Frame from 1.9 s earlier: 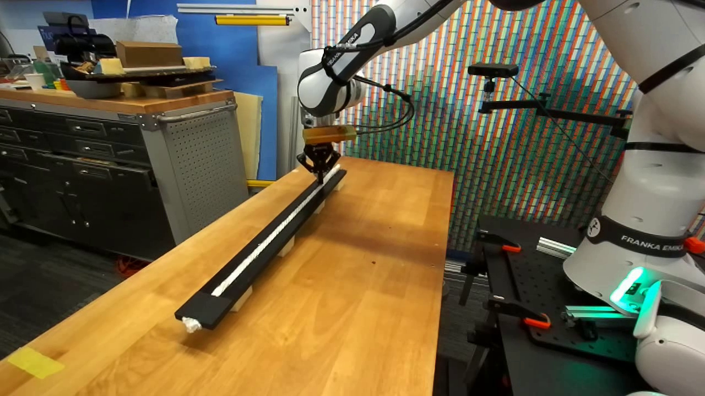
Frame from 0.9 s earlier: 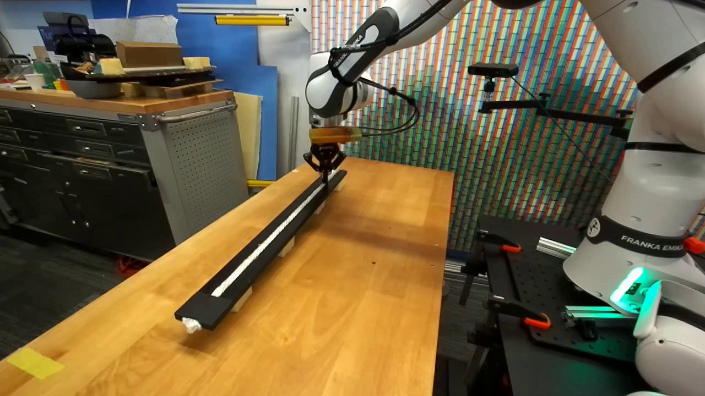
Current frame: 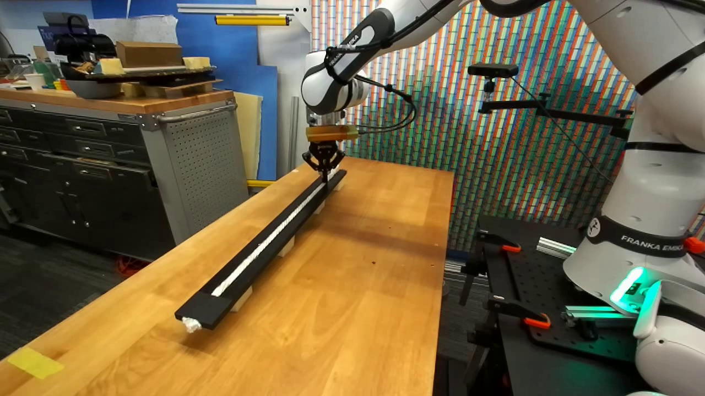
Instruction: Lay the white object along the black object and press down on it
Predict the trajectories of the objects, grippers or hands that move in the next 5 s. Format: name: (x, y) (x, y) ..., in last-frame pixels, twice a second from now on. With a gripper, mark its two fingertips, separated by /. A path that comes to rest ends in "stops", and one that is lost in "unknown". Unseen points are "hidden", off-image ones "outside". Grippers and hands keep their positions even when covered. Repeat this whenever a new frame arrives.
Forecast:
gripper: (326, 182)/(325, 182) (327, 177)/(327, 177) (331, 177)/(331, 177) (331, 179)/(331, 179) (331, 178)/(330, 178) (329, 174)/(329, 174) (333, 171)/(333, 171) (334, 176)/(333, 176) (334, 177)/(334, 177) (333, 175)/(333, 175) (336, 171)/(335, 171)

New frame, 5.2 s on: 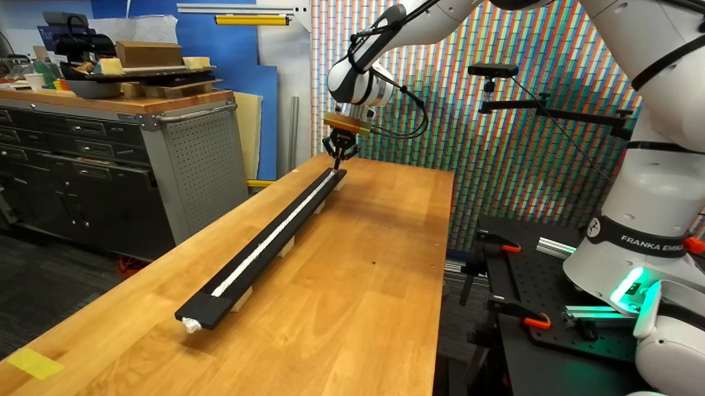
gripper: (337, 170)/(337, 170) (336, 169)/(335, 169) (333, 168)/(333, 168) (333, 174)/(333, 174) (333, 174)/(333, 174) (334, 172)/(334, 172) (337, 169)/(337, 169) (338, 171)/(337, 171) (337, 171)/(337, 171) (329, 168)/(329, 168) (321, 168)/(321, 168)

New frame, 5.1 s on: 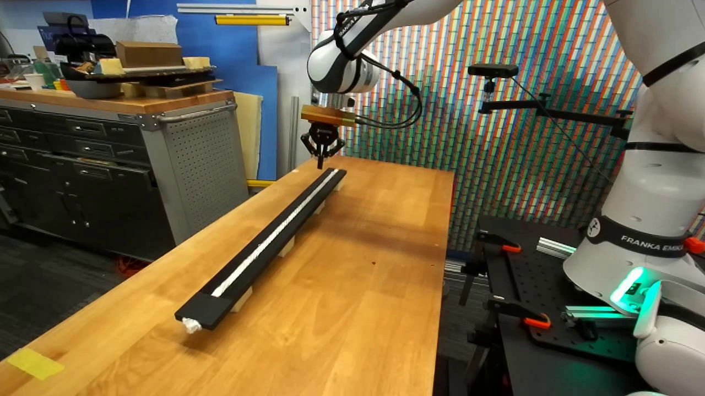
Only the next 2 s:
gripper: (321, 168)/(320, 168) (320, 169)/(319, 169) (317, 170)/(314, 171) (326, 181)/(304, 188) (328, 180)/(303, 188)

